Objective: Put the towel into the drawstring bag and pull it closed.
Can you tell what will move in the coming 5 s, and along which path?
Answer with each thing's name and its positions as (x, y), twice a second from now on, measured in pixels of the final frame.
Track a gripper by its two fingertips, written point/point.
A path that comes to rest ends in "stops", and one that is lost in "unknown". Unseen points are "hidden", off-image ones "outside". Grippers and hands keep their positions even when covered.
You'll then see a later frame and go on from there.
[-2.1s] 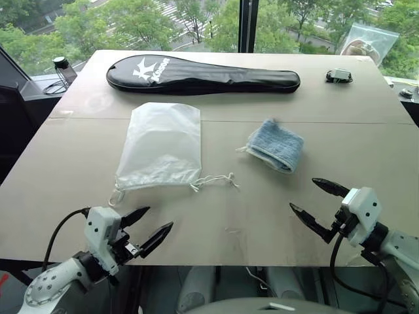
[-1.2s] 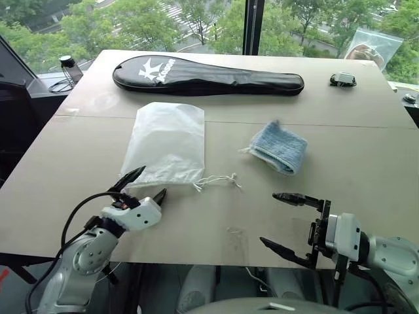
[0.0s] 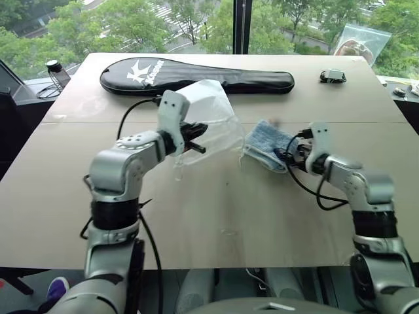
white drawstring bag: (207, 122) (215, 115) (225, 110) (236, 106) (222, 104) (219, 84) (226, 74) (218, 74) (216, 68) (215, 75) (207, 101)
blue towel: (271, 146) (261, 152) (251, 160) (245, 150) (251, 138) (237, 141) (255, 124) (256, 118) (258, 120) (247, 130) (244, 139)
left gripper: (206, 125)/(208, 127) (218, 117)/(221, 119) (228, 111)/(230, 113) (238, 118)/(239, 120) (236, 135)/(237, 138) (249, 136)/(250, 139) (250, 138)/(251, 141) (264, 136)/(265, 138) (261, 125)/(262, 127) (263, 109)/(263, 111) (246, 121)/(247, 123)
right gripper: (278, 148)/(274, 151) (268, 150)/(264, 153) (260, 158)/(257, 160) (253, 145)/(251, 147) (258, 132)/(256, 134) (240, 138)/(238, 140) (261, 125)/(259, 127) (259, 121)/(257, 123) (260, 116)/(258, 118) (251, 122)/(249, 124) (249, 134)/(247, 136)

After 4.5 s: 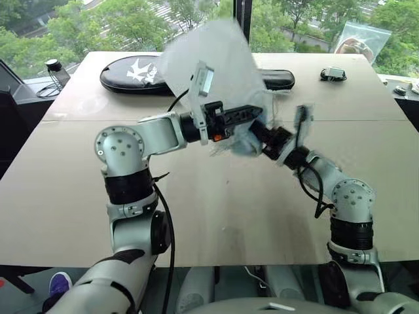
white drawstring bag: (215, 75) (207, 101) (198, 126) (192, 145) (193, 153) (200, 160) (201, 153) (200, 144) (194, 134) (193, 128) (193, 130)
blue towel: (247, 130) (244, 139) (241, 149) (246, 155) (260, 152) (242, 166) (232, 171) (224, 170) (218, 161) (218, 156) (217, 156)
left gripper: (263, 109)/(263, 111) (246, 121)/(247, 123) (229, 134)/(230, 136) (217, 140)/(217, 142) (219, 144)/(220, 146) (235, 147)/(235, 150) (240, 150)/(241, 152) (243, 156)/(243, 158) (240, 163)/(241, 165) (243, 162)/(244, 164) (243, 151)/(244, 153)
right gripper: (251, 122)/(249, 124) (249, 134)/(247, 136) (246, 146)/(244, 148) (254, 156)/(252, 158) (268, 154)/(266, 156) (244, 165)/(242, 168) (232, 167)/(231, 169) (224, 165)/(223, 168) (221, 154)/(219, 157) (223, 147)/(221, 150) (220, 151)/(218, 154)

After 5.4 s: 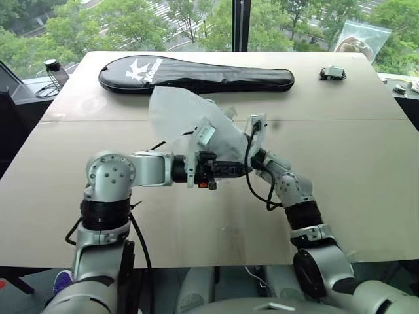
white drawstring bag: (198, 128) (194, 121) (194, 132) (187, 134) (179, 133) (178, 125) (178, 132) (178, 135) (187, 137) (240, 129) (225, 134)
blue towel: (219, 145) (219, 146) (227, 150) (216, 153) (202, 153) (211, 144) (219, 145) (221, 145) (218, 152) (259, 153) (243, 149)
left gripper: (251, 168)/(252, 170) (238, 132)/(239, 133) (232, 123)/(232, 125) (227, 131)/(228, 133) (221, 139)/(221, 141) (223, 151)/(223, 153) (220, 141)/(220, 143) (221, 135)/(222, 137) (227, 123)/(227, 125) (279, 139)/(280, 141) (269, 165)/(270, 167)
right gripper: (224, 137)/(222, 140) (221, 141)/(219, 144) (242, 138)/(228, 147) (220, 145)/(213, 153) (196, 150)/(194, 157) (212, 145)/(207, 153) (234, 145)/(225, 154) (232, 139)/(217, 149) (227, 150)/(213, 158) (265, 148)/(255, 159) (244, 144)/(239, 150)

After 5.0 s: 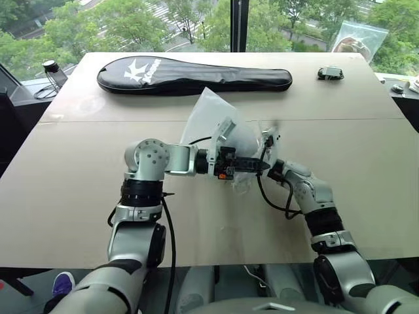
white drawstring bag: (225, 134) (228, 118) (234, 92) (229, 109) (229, 120) (229, 123) (227, 126) (227, 131) (226, 134) stops
blue towel: (243, 149) (233, 126) (236, 101) (231, 115) (235, 130) (232, 136) (231, 139) (231, 141) (230, 143) stops
left gripper: (269, 165)/(270, 167) (257, 161)/(257, 163) (271, 156)/(272, 158) (251, 117)/(252, 119) (230, 99)/(231, 100) (226, 116)/(227, 117) (218, 127)/(219, 129) (217, 136)/(218, 138) (215, 142)/(216, 144) (214, 144)/(215, 146) (214, 146)/(214, 148)
right gripper: (244, 144)/(239, 150) (240, 125)/(234, 132) (247, 103)/(241, 109) (242, 110)/(234, 118) (256, 127)/(241, 134) (270, 123)/(250, 137) (265, 129)/(257, 133) (274, 138)/(264, 147) (280, 140)/(269, 152) (272, 138)/(261, 151) (264, 137)/(252, 149)

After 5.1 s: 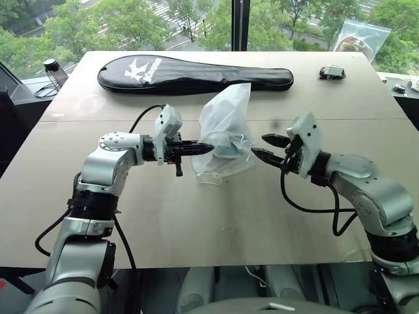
white drawstring bag: (224, 135) (224, 135) (224, 135) (224, 135) (225, 135) (227, 131) (235, 115) (234, 121) (234, 120) (229, 101) (235, 69)
blue towel: (227, 145) (227, 145) (227, 145) (227, 144) (228, 144) (230, 140) (237, 123) (238, 129) (237, 129) (230, 114) (234, 88)
left gripper: (213, 147)/(214, 148) (213, 147)/(214, 148) (214, 147)/(214, 148) (215, 146)/(216, 147) (217, 145)/(217, 146) (219, 136)/(221, 138) (221, 95)/(232, 102) (216, 122)/(225, 131) (208, 158)/(219, 164) (190, 106)/(194, 108) (152, 35)/(157, 36)
right gripper: (262, 137)/(251, 149) (265, 145)/(256, 158) (260, 149)/(252, 163) (256, 144)/(248, 157) (255, 138)/(248, 148) (259, 128)/(253, 136) (279, 108)/(275, 112) (280, 105)/(276, 108) (280, 104)/(276, 106) (303, 68)/(298, 70) (365, 17)/(360, 19)

